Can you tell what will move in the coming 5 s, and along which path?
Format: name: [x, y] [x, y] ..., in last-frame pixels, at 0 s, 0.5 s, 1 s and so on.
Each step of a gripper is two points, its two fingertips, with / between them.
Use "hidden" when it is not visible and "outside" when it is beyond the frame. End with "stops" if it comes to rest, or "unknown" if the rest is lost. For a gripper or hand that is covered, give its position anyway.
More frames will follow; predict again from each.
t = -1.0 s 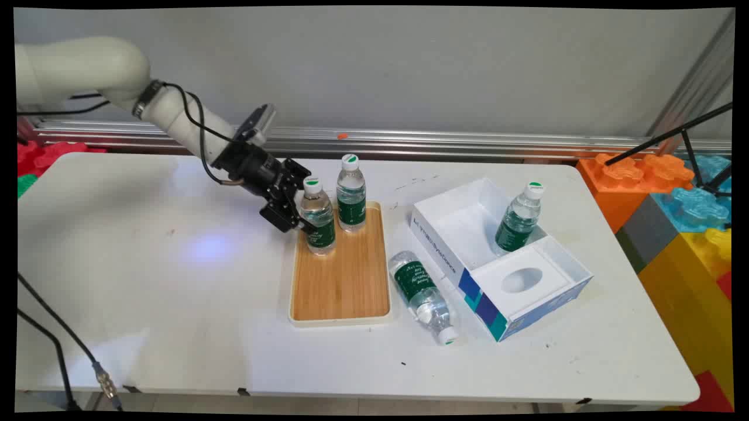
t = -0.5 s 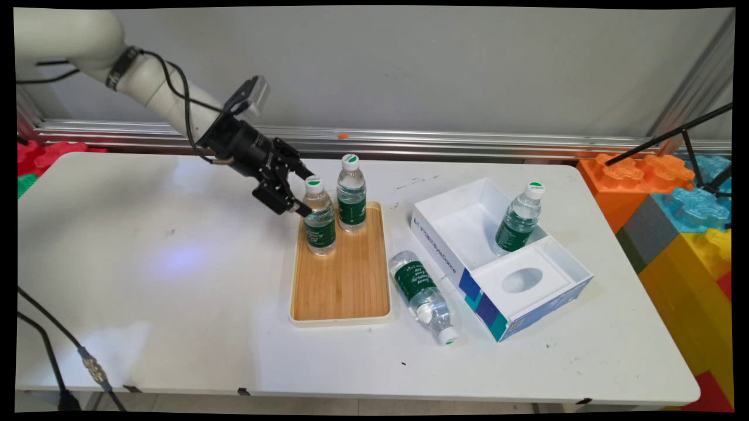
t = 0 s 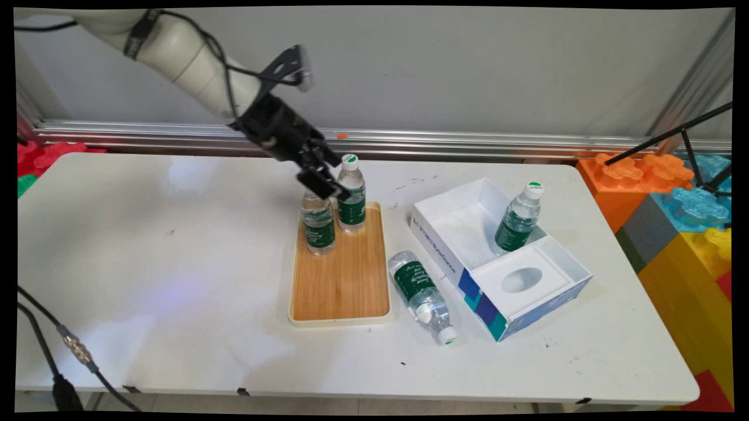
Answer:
clear water bottle with green label: [518, 219] [518, 219] [518, 219] [518, 219] [518, 219] [518, 210] [508, 179] [460, 160] [374, 196] [350, 223] [325, 250]
black two-finger gripper: [348, 195]/[341, 161] [406, 215]/[390, 177] [468, 230]/[446, 192] [515, 237]/[493, 199] [540, 239]/[517, 202] [534, 226]/[518, 197] [522, 195]/[509, 167] [475, 175]/[465, 147] [384, 210]/[377, 180] [359, 237]/[355, 206] [335, 264]/[334, 233]

